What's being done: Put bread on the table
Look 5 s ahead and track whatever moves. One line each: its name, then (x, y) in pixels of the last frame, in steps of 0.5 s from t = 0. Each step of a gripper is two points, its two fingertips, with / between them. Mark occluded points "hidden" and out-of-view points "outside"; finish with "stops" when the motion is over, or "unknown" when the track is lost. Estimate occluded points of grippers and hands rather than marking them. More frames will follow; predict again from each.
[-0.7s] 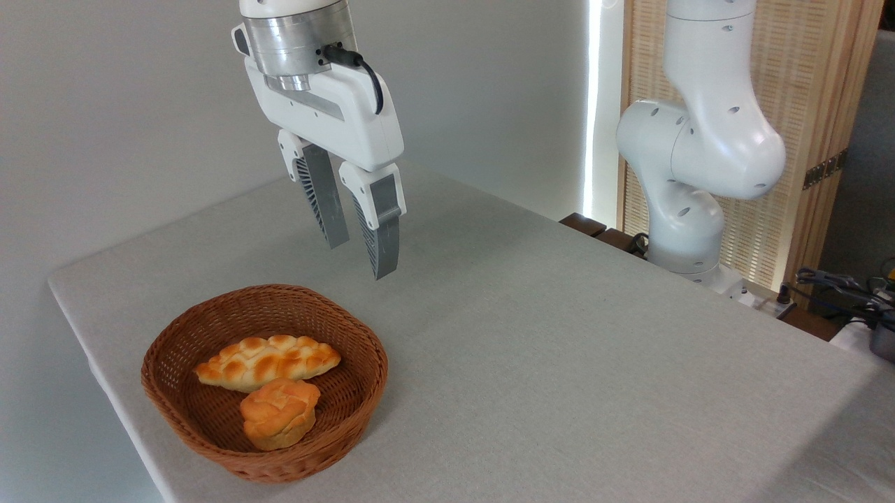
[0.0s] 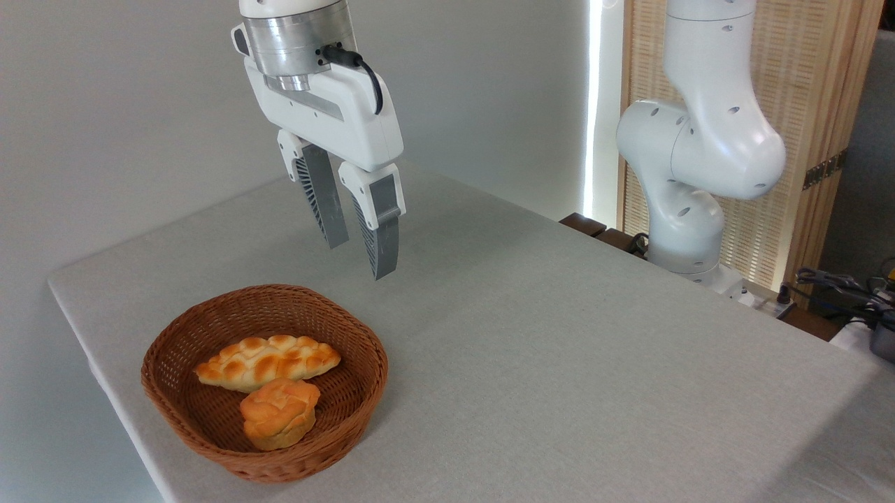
round orange bread bun: (280, 414) (280, 414) (280, 414) (280, 414) (280, 414) (280, 412) (281, 409) (279, 404) (279, 407) (275, 409) (266, 367)
robot gripper: (338, 245)/(385, 275) (305, 276)/(348, 309) (272, 308)/(311, 343) (239, 340)/(274, 377) (255, 367)/(285, 408) (267, 380)/(294, 419) (277, 390)/(302, 427) (277, 393)/(299, 426) (278, 396)/(296, 421) (280, 400)/(288, 411) (270, 356)/(278, 366)

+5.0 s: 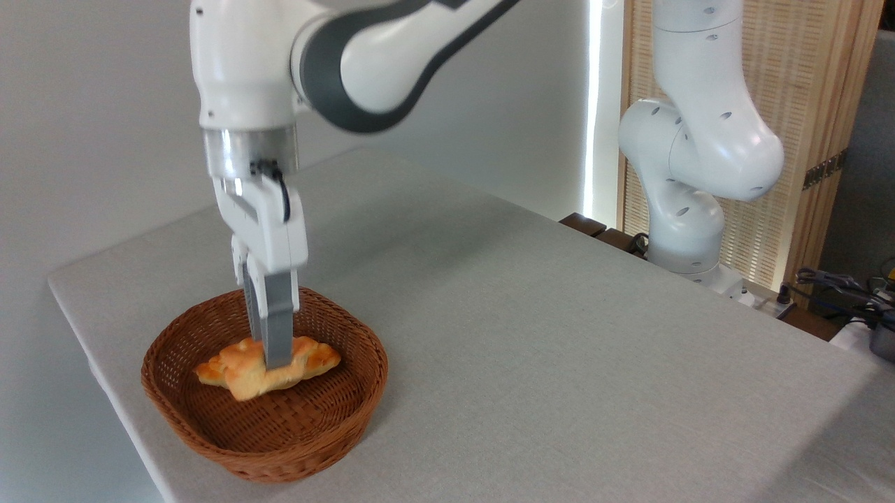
round orange bread bun: (266, 367) (376, 330) (448, 311) (458, 317) (470, 330) (489, 351) stops
robot gripper: (270, 356)/(278, 366) (379, 320)/(388, 328) (449, 303)/(459, 310) (458, 312)/(467, 319) (452, 306)/(466, 322) (422, 278)/(448, 312) (355, 241)/(398, 276) (322, 245)/(373, 279) (320, 245)/(370, 278) (317, 244)/(364, 276) (313, 243)/(361, 274)

